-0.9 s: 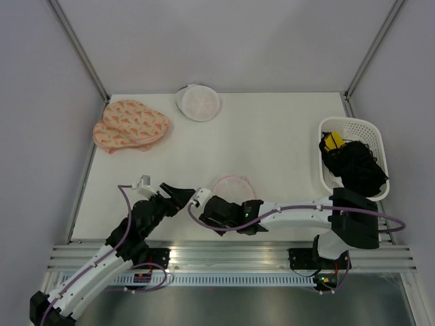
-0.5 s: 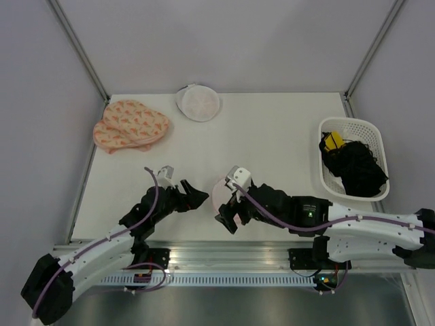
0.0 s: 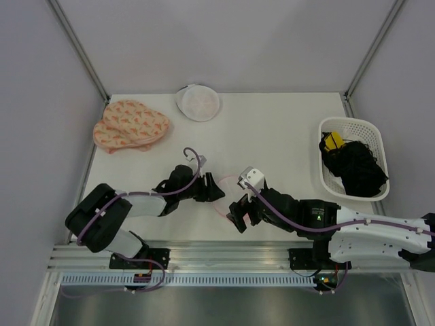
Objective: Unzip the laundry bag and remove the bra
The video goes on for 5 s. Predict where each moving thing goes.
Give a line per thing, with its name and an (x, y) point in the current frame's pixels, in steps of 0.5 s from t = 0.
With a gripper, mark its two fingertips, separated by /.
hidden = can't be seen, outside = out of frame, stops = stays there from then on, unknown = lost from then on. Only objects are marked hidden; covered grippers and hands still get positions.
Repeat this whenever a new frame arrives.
flat pink-trimmed mesh laundry bag: (234, 198) (217, 150) (133, 109) (124, 107) stops
robot's left gripper: (216, 193)/(224, 194) (210, 159)/(210, 159) (121, 106)/(121, 106) (117, 117)/(117, 117) (121, 131)/(120, 114) (163, 141)/(173, 134) (197, 188)/(209, 195) (210, 199)/(221, 210) (215, 201)/(224, 214) (222, 199)/(233, 208) (225, 194)/(239, 200)
robot's right gripper: (227, 215)/(245, 196) (231, 213)/(250, 196) (232, 216)/(251, 199) (229, 223)/(246, 206) (227, 217)/(246, 200) (246, 179)/(269, 174) (289, 158)/(311, 162) (299, 157)/(321, 161) (300, 152)/(322, 156) stops

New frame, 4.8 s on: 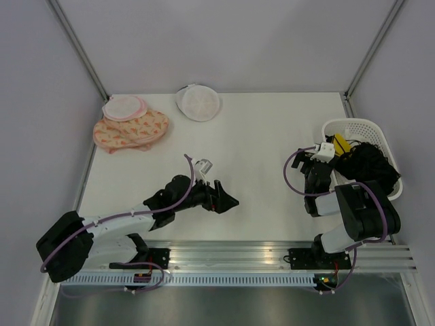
cylindrical mesh laundry bag with pink zipper: hidden hidden hidden hidden (222, 207) (225, 154) (226, 147) stops
robot's left gripper: (225, 196)/(238, 201) (219, 195)/(233, 200) (201, 196)/(216, 201) (182, 197)/(197, 198) (177, 197)/(193, 197) (183, 199)/(200, 199) (192, 198)/(206, 200) (195, 190)/(210, 195) (202, 185)/(216, 193) stops
robot's right gripper: (299, 152)/(321, 155) (299, 152)/(321, 155) (299, 152)/(321, 155) (299, 152)/(321, 155) (299, 152)/(321, 155) (299, 152)/(321, 155) (300, 141)/(322, 146) (255, 140)/(273, 136) (243, 172)/(257, 169) (244, 174)/(259, 173) (245, 175)/(260, 174)

